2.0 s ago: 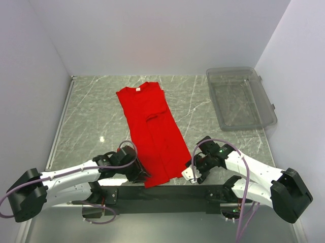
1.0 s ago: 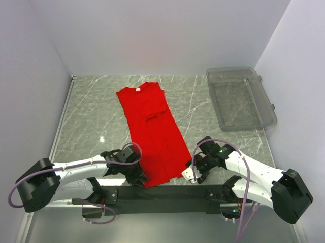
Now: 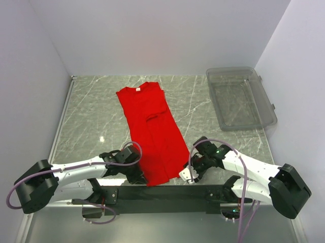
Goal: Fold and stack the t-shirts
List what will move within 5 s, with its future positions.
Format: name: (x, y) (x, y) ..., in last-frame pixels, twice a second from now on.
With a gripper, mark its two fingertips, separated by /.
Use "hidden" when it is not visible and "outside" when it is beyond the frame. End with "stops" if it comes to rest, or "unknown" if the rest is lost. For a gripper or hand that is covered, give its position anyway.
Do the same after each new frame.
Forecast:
red t-shirt: (154, 133) (154, 133) (152, 129) (151, 123) (150, 119) (149, 118) (149, 117) (149, 117) stops
robot's left gripper: (148, 182)/(148, 182) (148, 182)/(148, 182) (150, 175)/(150, 175) (144, 154)/(144, 154) (139, 139)/(139, 139) (134, 134)/(134, 134) (134, 131)/(134, 131) (133, 128)/(133, 128) (132, 127)/(132, 127) (132, 125)/(132, 125) (131, 123)/(131, 123)
robot's right gripper: (191, 175)/(186, 168) (187, 171)/(187, 171) (181, 164)/(181, 164) (177, 144)/(177, 144) (171, 127)/(171, 127) (168, 121)/(168, 121) (165, 115)/(165, 115) (164, 113)/(164, 113) (164, 110)/(164, 110) (164, 109)/(164, 109) (163, 108)/(163, 104)

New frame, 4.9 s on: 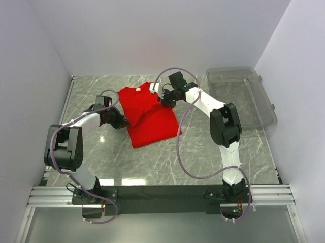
red t-shirt: (149, 115) (148, 115) (148, 114) (148, 114) (148, 114) (147, 114) (147, 114) (147, 115) (147, 117) (153, 129) (155, 131)
robot's left gripper: (131, 124)/(131, 124) (122, 117)/(128, 110) (122, 142)/(130, 135) (131, 154)/(139, 145) (134, 149)/(139, 142) (136, 145)/(136, 144) (136, 144)/(136, 144) (137, 144)/(138, 144) (137, 145)/(137, 144) (135, 152)/(135, 152) (135, 138)/(136, 137)
robot's right gripper: (163, 107)/(163, 105) (166, 106)/(169, 96) (182, 137)/(178, 124) (179, 138)/(174, 127) (178, 138)/(174, 128) (180, 138)/(175, 129) (178, 138)/(173, 130) (175, 136)/(173, 132) (174, 134)/(174, 134) (180, 142)/(180, 142) (176, 135)/(176, 135)

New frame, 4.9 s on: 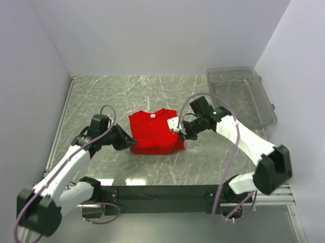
red t-shirt: (156, 132) (154, 128) (154, 126) stops
robot's left gripper: (137, 143)/(137, 143) (133, 123)/(133, 123) (136, 112)/(136, 112) (137, 112)/(137, 112) (128, 104)/(136, 97) (134, 104)/(139, 100) (139, 113)/(144, 110) (133, 108)/(139, 105) (123, 100)/(132, 96) (140, 110)/(146, 106) (140, 111)/(146, 107)
robot's right gripper: (177, 140)/(177, 140) (173, 117)/(173, 117) (172, 109)/(172, 109) (172, 110)/(172, 110) (170, 100)/(173, 93) (168, 107)/(168, 107) (167, 116)/(167, 115) (169, 116)/(169, 116) (170, 115)/(170, 115) (170, 110)/(170, 110) (175, 109)/(175, 109)

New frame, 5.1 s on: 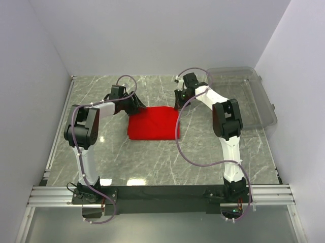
red t-shirt: (154, 123) (153, 123) (153, 123) (153, 123) (151, 122) (121, 115) (96, 111) (90, 110) stops
robot's left gripper: (139, 111)/(145, 107) (133, 98)/(141, 94) (126, 130)/(137, 125) (131, 130)/(139, 125) (136, 128)/(137, 128) (104, 121)/(104, 120) (77, 117)/(77, 117) (64, 113)/(73, 109) (59, 104)/(75, 95) (84, 121)/(97, 113) (83, 124)/(98, 118)
robot's right gripper: (175, 109)/(175, 109) (176, 102)/(178, 101) (182, 125)/(184, 121) (183, 124)/(185, 120) (185, 123)/(188, 119) (188, 122)/(191, 119) (191, 120)/(194, 117) (192, 121)/(196, 117) (196, 118)/(200, 114) (209, 107)/(223, 99) (216, 104)/(234, 102)

